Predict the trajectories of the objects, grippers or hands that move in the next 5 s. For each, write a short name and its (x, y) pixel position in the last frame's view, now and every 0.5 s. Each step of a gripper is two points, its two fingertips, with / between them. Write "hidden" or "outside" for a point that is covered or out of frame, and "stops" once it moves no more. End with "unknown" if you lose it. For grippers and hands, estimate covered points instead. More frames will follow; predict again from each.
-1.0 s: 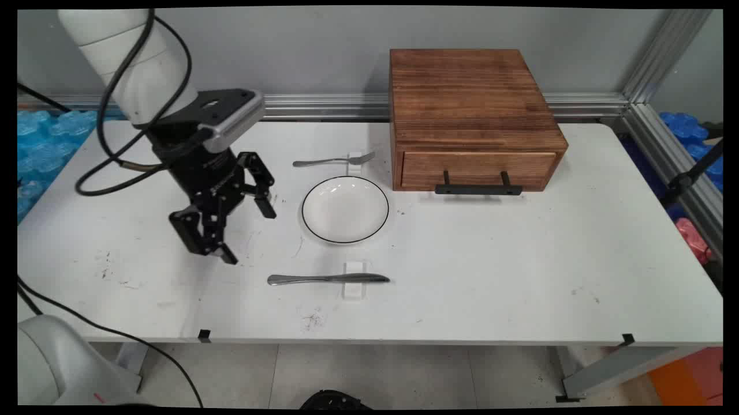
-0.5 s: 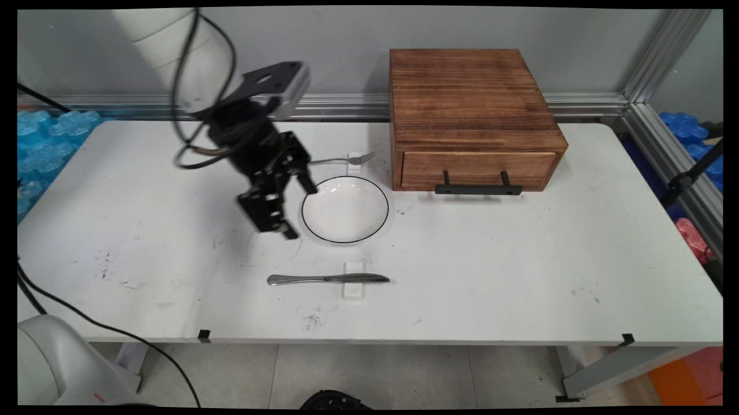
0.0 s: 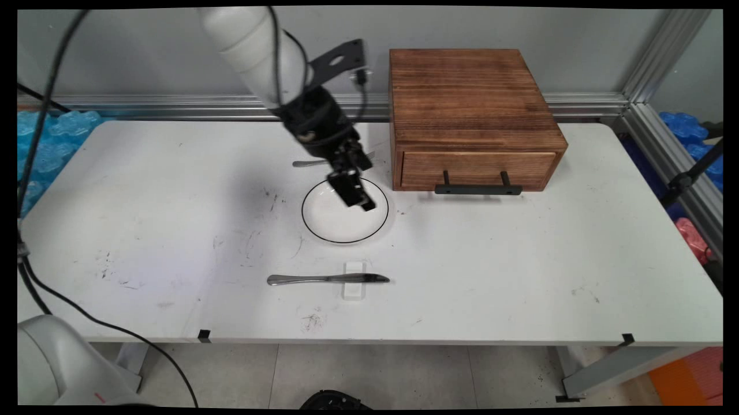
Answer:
wooden drawer with black handle: (469, 129) (469, 129) (469, 129) (469, 129) (469, 129) (469, 129) (470, 135) (472, 143) (475, 153) (479, 167) (483, 181)
black robot gripper: (369, 207)/(367, 166) (428, 201)/(409, 163) (454, 205)/(435, 167) (477, 210)/(459, 171) (487, 219)/(471, 179) (489, 226)/(474, 186) (490, 238)/(475, 196) (491, 253)/(476, 209) (493, 271)/(479, 224) (500, 295)/(485, 243) (505, 320)/(490, 264)

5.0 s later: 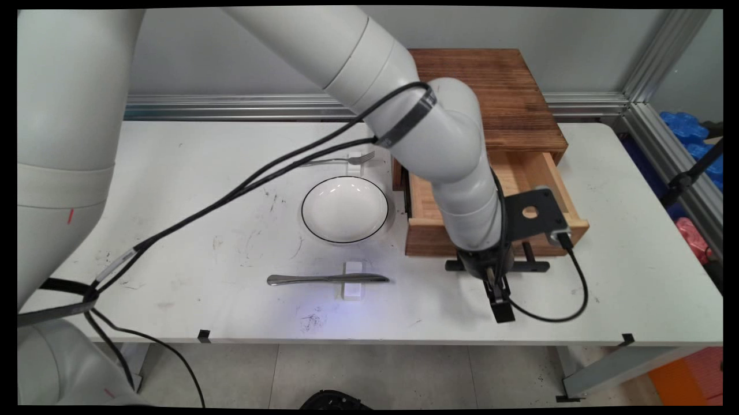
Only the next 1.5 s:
wooden drawer with black handle: (483, 181) (487, 195) (489, 206) (491, 216)
black robot gripper: (505, 320)/(490, 264) (511, 345)/(495, 285) (513, 365)/(497, 301) (515, 384)/(500, 316)

